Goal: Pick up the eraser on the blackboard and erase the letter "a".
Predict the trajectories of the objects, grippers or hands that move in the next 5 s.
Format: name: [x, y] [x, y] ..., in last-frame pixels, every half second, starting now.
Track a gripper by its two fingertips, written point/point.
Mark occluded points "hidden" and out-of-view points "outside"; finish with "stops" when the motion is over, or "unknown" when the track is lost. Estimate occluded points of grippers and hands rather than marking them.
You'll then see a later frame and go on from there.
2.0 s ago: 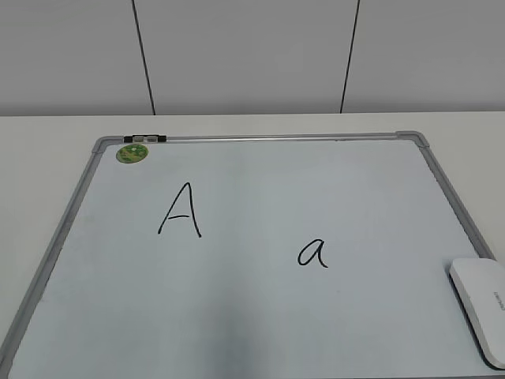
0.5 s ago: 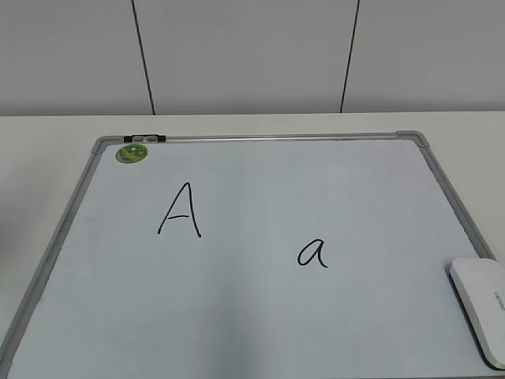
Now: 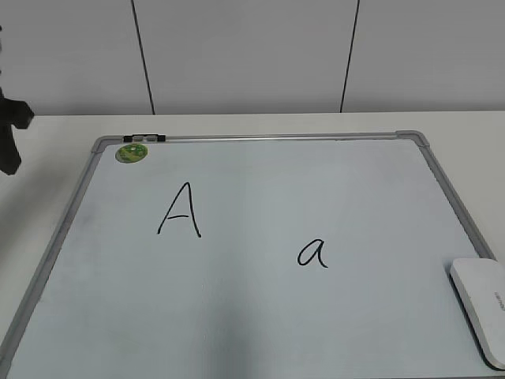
robot's left gripper: [13, 144]/[35, 146] [57, 184]/[76, 184] [56, 185]/[75, 185] [65, 201]/[83, 202] [68, 210]/[86, 211] [79, 211]/[81, 211] stops
robot's right gripper: outside outside outside outside outside outside outside outside outside [486, 284]/outside [463, 296]/outside

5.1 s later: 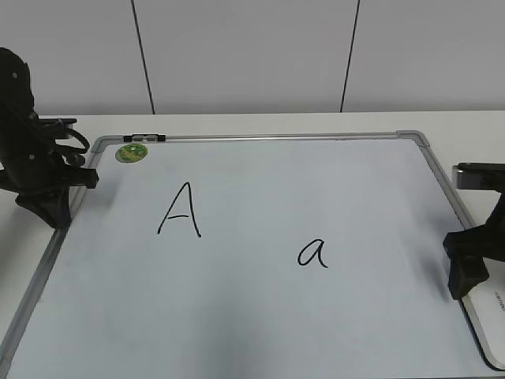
white eraser: [495, 312] [495, 312] [495, 312] [495, 312] [495, 312] [494, 311] [474, 283] [403, 253] [370, 249] [321, 259] [287, 246]
robot's right gripper: [459, 295]/outside [452, 294]/[503, 293] [459, 299]/outside [461, 307]/outside [463, 307]/outside [464, 308]/outside [448, 285]/[493, 282] [374, 255]/[412, 247] [341, 249]/[376, 239] [294, 263]/[327, 248] [241, 262]/[276, 248]

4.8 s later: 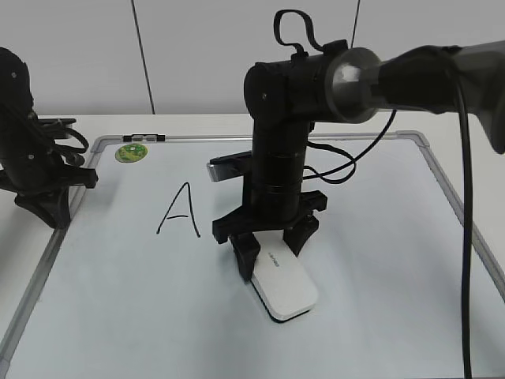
white eraser: [278, 273] [304, 207] [385, 214] [465, 221] [464, 224] [461, 224] [460, 229] stops
robot's left gripper: [80, 211]/[84, 211] [80, 211]/[84, 211] [80, 211]/[83, 211] [80, 211]/[84, 211] [80, 211]/[84, 211] [80, 211]/[84, 211] [80, 211]/[84, 211] [80, 211]/[84, 211] [79, 212]/[83, 212] [44, 184]/[84, 188] [11, 169]/[56, 174]
robot's right gripper: [246, 275]/[282, 261] [269, 204]/[304, 191] [384, 175]/[425, 169] [437, 215]/[479, 213] [432, 219]/[471, 219] [430, 220]/[469, 220] [428, 223]/[467, 222] [430, 227]/[469, 226] [427, 219]/[471, 218] [427, 196]/[472, 194] [422, 174]/[464, 178]

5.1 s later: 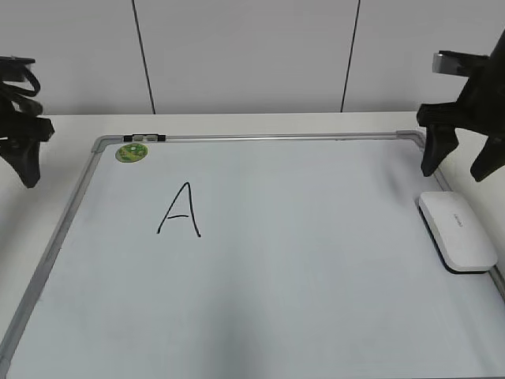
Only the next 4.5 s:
robot's left gripper: [12, 165]/[54, 169] outside outside outside stops
robot's right gripper: [423, 173]/[466, 177] [427, 166]/[473, 172] [438, 194]/[489, 191] outside outside stops

